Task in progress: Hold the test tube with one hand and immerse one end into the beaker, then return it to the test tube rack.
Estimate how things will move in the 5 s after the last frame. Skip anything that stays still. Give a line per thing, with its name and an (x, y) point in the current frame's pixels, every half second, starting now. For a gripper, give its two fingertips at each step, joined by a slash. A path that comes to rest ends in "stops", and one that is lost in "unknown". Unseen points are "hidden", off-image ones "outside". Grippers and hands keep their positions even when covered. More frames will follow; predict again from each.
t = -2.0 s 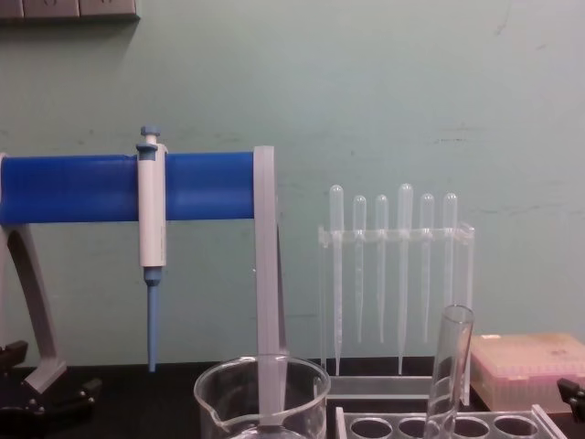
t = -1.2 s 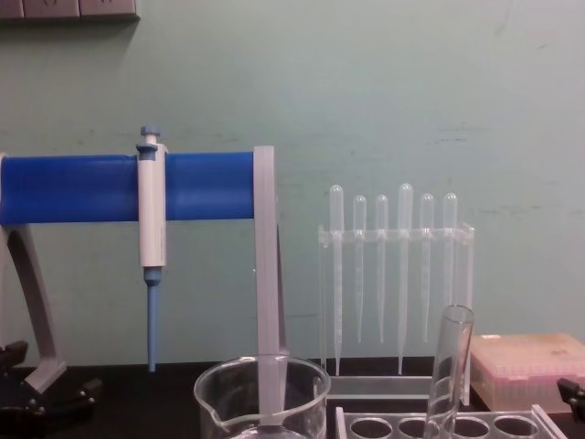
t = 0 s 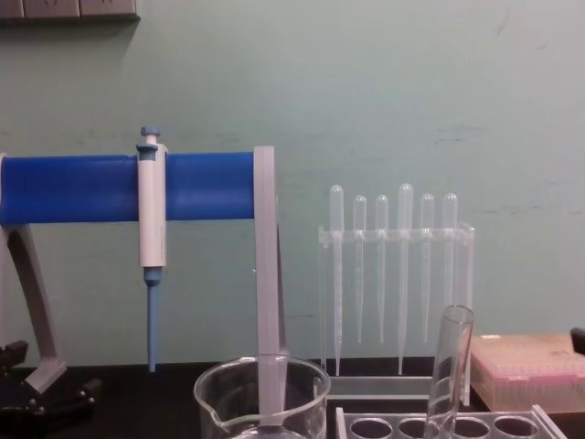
glass test tube: (441, 429) (441, 429) (441, 429) (441, 429) (441, 429) (441, 429) (441, 429) (440, 425) (440, 375) (426, 274) (431, 238)
robot's right gripper: (580, 340)/outside outside outside outside/(491, 363) (426, 414)/(452, 347) (420, 409)/(448, 346) (426, 392)/(441, 358) (435, 381)/(442, 365) (429, 323)/(436, 309) (415, 219)/(421, 211) (420, 181)/(426, 175)

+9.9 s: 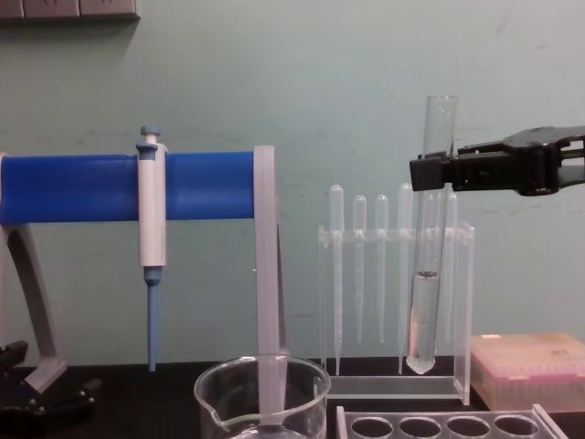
glass test tube: (431, 234) (431, 234) (431, 234) (380, 209) (333, 205) (296, 290) (273, 359) (273, 407) stops
robot's right gripper: (420, 179)/(426, 172) (420, 179)/(426, 173) (420, 179)/(426, 172) (408, 166)/(414, 160) (307, 137)/(315, 132) (255, 231)/(266, 223) (260, 308)/(271, 297) (257, 356)/(268, 343) stops

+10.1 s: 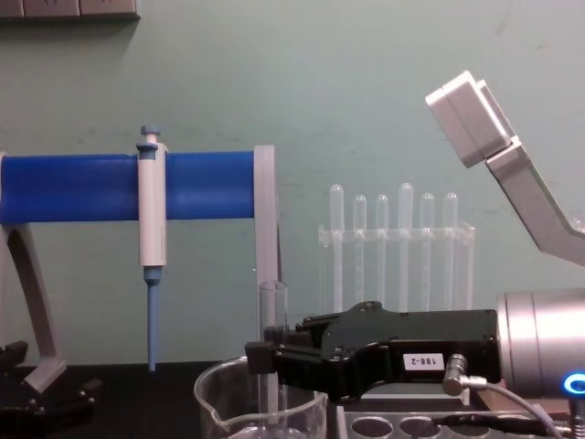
glass test tube: (273, 408) (273, 408) (273, 408) (273, 405) (271, 391) (268, 378) (266, 308) (296, 220) (368, 233) (450, 272) (447, 300)
robot's right gripper: (257, 357)/(268, 344) (257, 357)/(268, 344) (256, 357)/(268, 344) (257, 357)/(268, 344) (256, 357)/(268, 344) (254, 339)/(265, 326) (251, 251)/(262, 241) (276, 163)/(286, 156) (371, 149)/(379, 142) (439, 214)/(444, 203) (438, 246)/(444, 235)

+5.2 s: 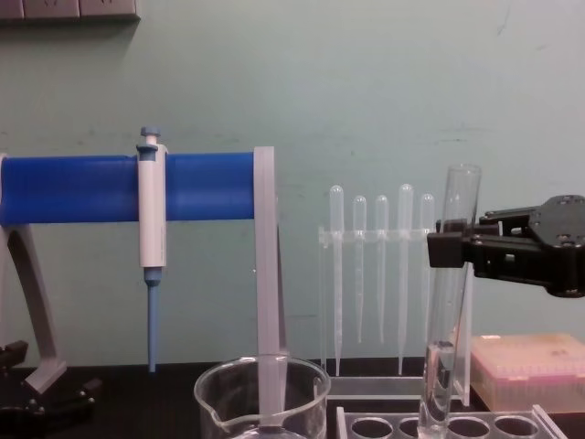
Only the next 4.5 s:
glass test tube: (446, 312) (444, 335) (441, 365) (438, 388) (436, 404) (435, 409) (437, 414) (439, 424) (437, 429) (437, 429)
robot's right gripper: (438, 253)/(444, 242) (435, 277)/(441, 265) (427, 307)/(434, 294) (425, 338)/(432, 324) (424, 354)/(431, 340) (421, 359)/(429, 345) (422, 358)/(429, 344) (411, 370)/(432, 332) (413, 283)/(448, 237) (470, 223)/(524, 200)

